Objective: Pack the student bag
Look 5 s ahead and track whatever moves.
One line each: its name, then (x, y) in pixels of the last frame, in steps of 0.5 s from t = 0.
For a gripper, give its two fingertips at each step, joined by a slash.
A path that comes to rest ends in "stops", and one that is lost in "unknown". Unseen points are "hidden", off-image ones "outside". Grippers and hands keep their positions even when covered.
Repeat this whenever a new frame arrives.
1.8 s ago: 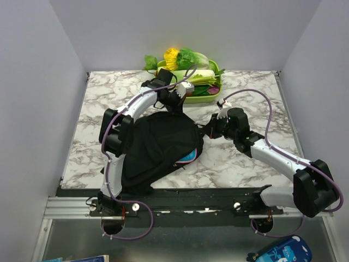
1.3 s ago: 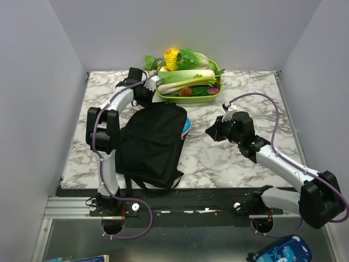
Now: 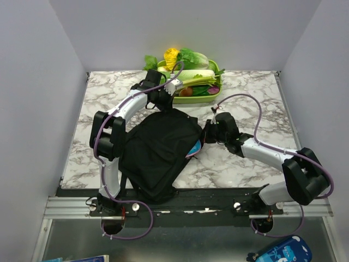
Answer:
black backpack: (158, 151) (155, 149) (153, 148) stops
blue pouch with pink trim: (189, 145) (180, 147) (175, 148) (175, 148) hidden hidden hidden hidden hidden hidden hidden
robot's right gripper: (198, 136)/(198, 136) (187, 136)/(187, 136) (193, 152)/(193, 152) (178, 150)/(178, 150) (180, 139)/(180, 139) (180, 120)/(180, 120) (183, 140)/(183, 140) (183, 116)/(189, 112) (176, 126)/(180, 115) (175, 122)/(177, 110) (176, 126)/(176, 117)

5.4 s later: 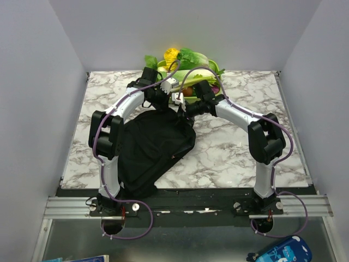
black backpack: (152, 147) (152, 147) (153, 148) (155, 149) stops
robot's left gripper: (168, 110)/(168, 110) (168, 111)/(168, 111) (169, 111)/(169, 111) (170, 112)/(170, 112) (170, 112)/(170, 112) (170, 113)/(170, 113) (171, 115)/(171, 115) (171, 116)/(171, 116) (172, 115)/(172, 115) (173, 115)/(173, 115) (171, 111)/(171, 111)
robot's right gripper: (175, 126)/(174, 120) (171, 122)/(171, 122) (178, 122)/(178, 122) (182, 120)/(182, 120) (182, 116)/(182, 116) (182, 115)/(182, 115) (185, 111)/(185, 111) (187, 108)/(187, 108) (196, 119)/(196, 119) (203, 124)/(203, 124) (206, 127)/(206, 127)

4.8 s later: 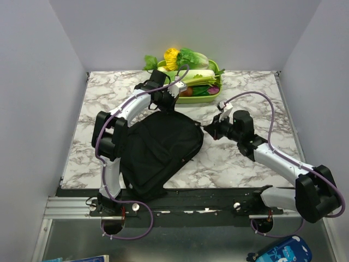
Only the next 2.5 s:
black backpack: (158, 151) (156, 151) (152, 150) (156, 146) (177, 138) (177, 138)
robot's left gripper: (172, 112)/(172, 112) (165, 108)/(165, 108) (153, 106)/(153, 106) (175, 103)/(175, 103) (206, 104)/(214, 117) (163, 93)/(176, 104)
robot's right gripper: (205, 127)/(205, 127) (207, 134)/(207, 134) (190, 153)/(190, 153) (186, 150)/(193, 144) (203, 130)/(218, 123) (204, 126)/(221, 121)

